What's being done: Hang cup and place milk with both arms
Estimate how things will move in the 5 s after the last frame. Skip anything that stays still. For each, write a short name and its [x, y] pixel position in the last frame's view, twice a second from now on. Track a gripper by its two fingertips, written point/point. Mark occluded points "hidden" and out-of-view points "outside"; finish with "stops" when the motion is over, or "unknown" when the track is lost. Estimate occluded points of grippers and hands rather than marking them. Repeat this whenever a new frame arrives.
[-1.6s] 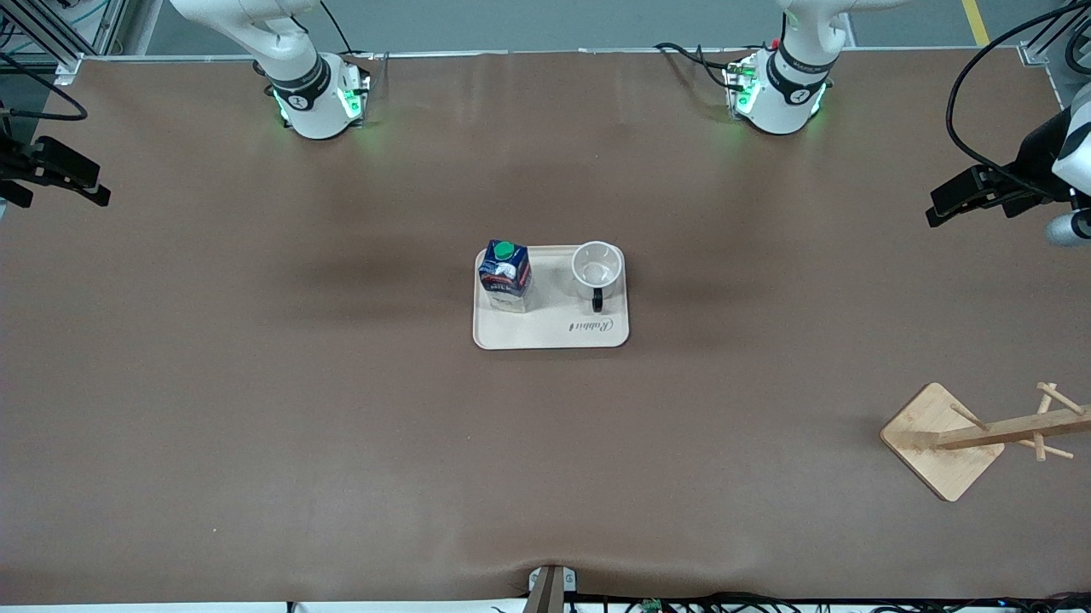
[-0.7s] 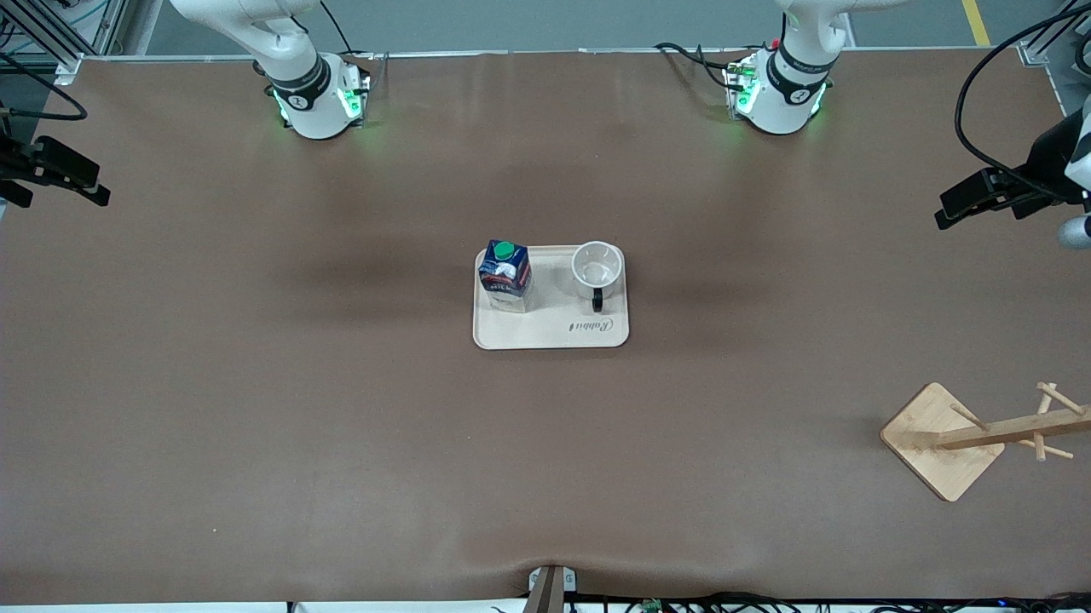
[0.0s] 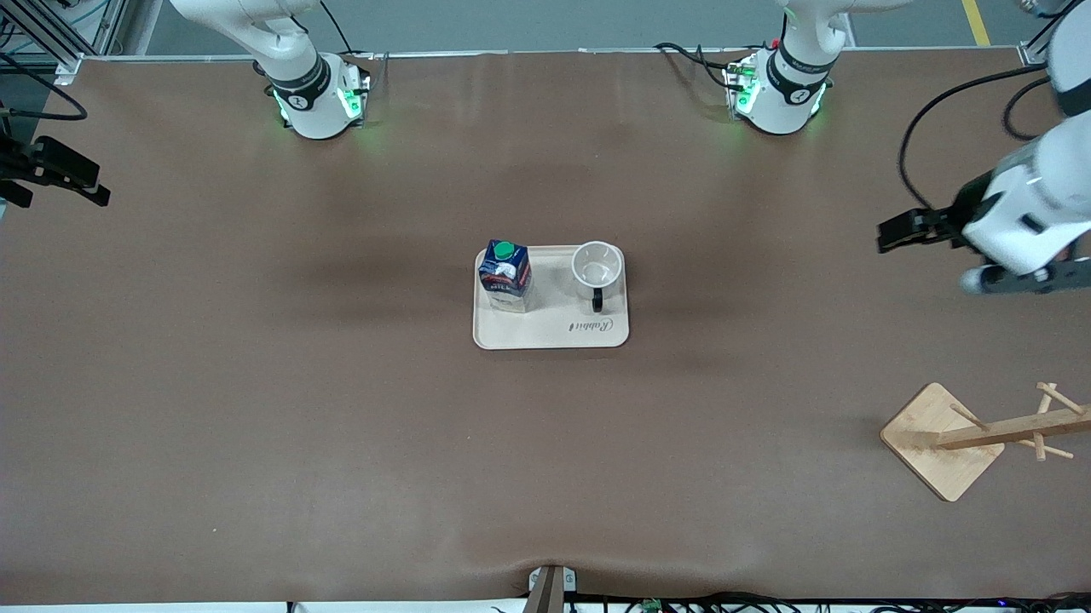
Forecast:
white smiley mug: [597, 272] [597, 272] [597, 272] [597, 272] [597, 272] [597, 272] [636, 292] [677, 311] [761, 330] [869, 324] [940, 322]
robot's left gripper: [883, 245]/[949, 241] [738, 251]/[798, 255] [639, 254]/[690, 255] [602, 252]/[646, 250] [600, 262]/[634, 258] [604, 272]/[618, 270] [616, 279]/[618, 278] [667, 294]/[670, 294] [790, 331]/[793, 330] [904, 327]/[908, 328] [974, 329]/[977, 330]
robot's right gripper: [32, 200]/[104, 199] [32, 200]/[104, 199] [32, 201]/[105, 199] [33, 201]/[105, 199] [33, 201]/[105, 199] [33, 201]/[105, 199] [33, 201]/[105, 199] [33, 201]/[105, 199] [33, 201]/[105, 199] [59, 223]/[129, 221] [87, 237]/[155, 233]

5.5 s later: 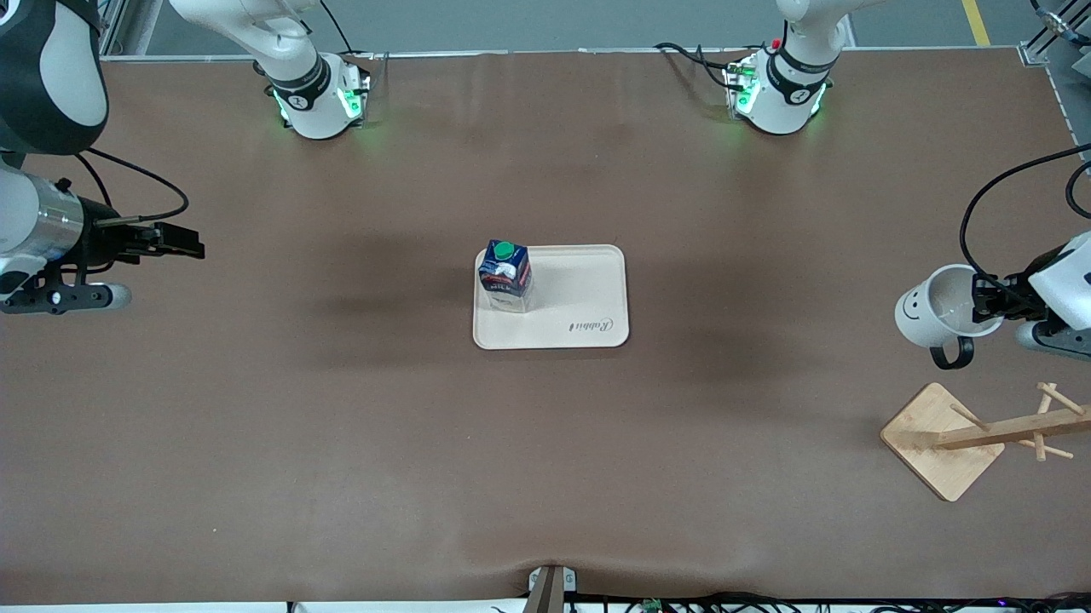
white smiley mug: [944, 312] [948, 310] [973, 308] [1007, 325] [1016, 334] [1025, 340] [1034, 345] [1042, 351] [1045, 351] [1037, 365] [1028, 381]
blue and white milk carton: [505, 276] [505, 276] [505, 276] [505, 276] [505, 276] [506, 275] [508, 275] [501, 274] [420, 271] [347, 279] [275, 288]
robot's left gripper: [977, 316]/[981, 317] [979, 315]/[983, 315] [1006, 313]/[1009, 314] [1043, 333]/[1046, 334] [1051, 343]/[1055, 344] [1062, 360]/[1066, 361] [1064, 364]/[1068, 366] [1079, 362]/[1083, 364] [1084, 360]/[1089, 363] [1067, 350]/outside [1059, 348]/outside
robot's right gripper: [139, 256]/[199, 251] [180, 231]/[239, 237] [282, 238]/[339, 237] [375, 262]/[431, 256] [453, 260]/[505, 262] [476, 262]/[527, 264] [497, 268]/[532, 272] [489, 264]/[523, 270] [396, 268]/[428, 275] [258, 279]/[289, 284] [192, 290]/[220, 296]

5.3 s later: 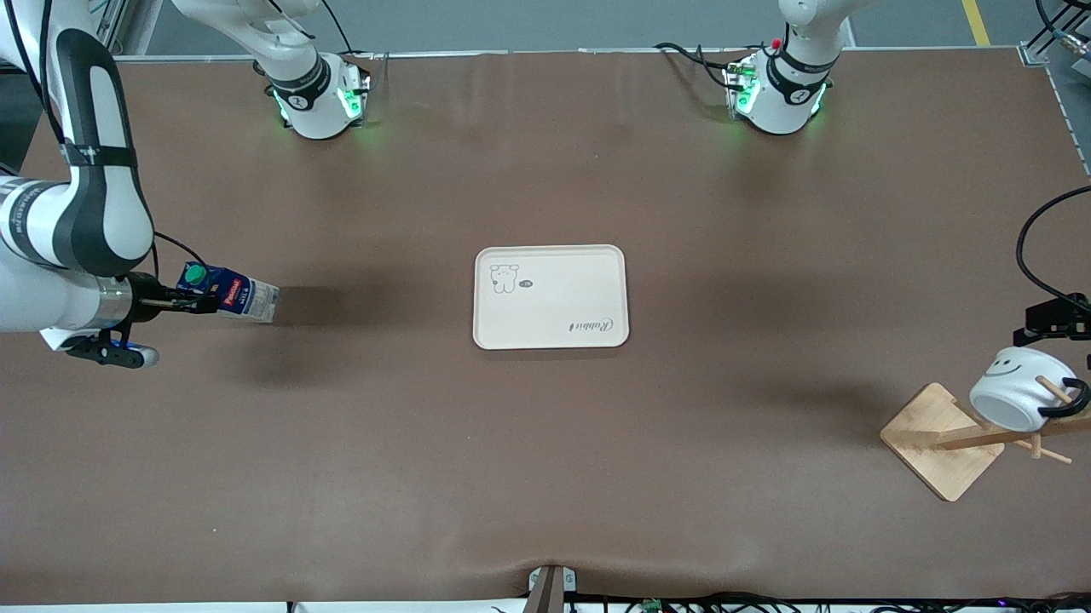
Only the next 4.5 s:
robot's left gripper: [1019, 340]/[1088, 362] [955, 321]/[1024, 324] [936, 314]/[1003, 309] [910, 308]/[979, 304] [937, 283]/[1010, 269] [907, 236]/[983, 231] [938, 227]/[1013, 232] [931, 227]/[1005, 226] stops
robot's right gripper: [189, 295]/[216, 301] [196, 288]/[221, 293] [181, 288]/[223, 295] [180, 284]/[223, 289] [100, 290]/[154, 285] [21, 291]/[92, 280] [53, 229]/[122, 219] [15, 196]/[84, 190] [6, 189]/[77, 182] [4, 188]/[76, 181]

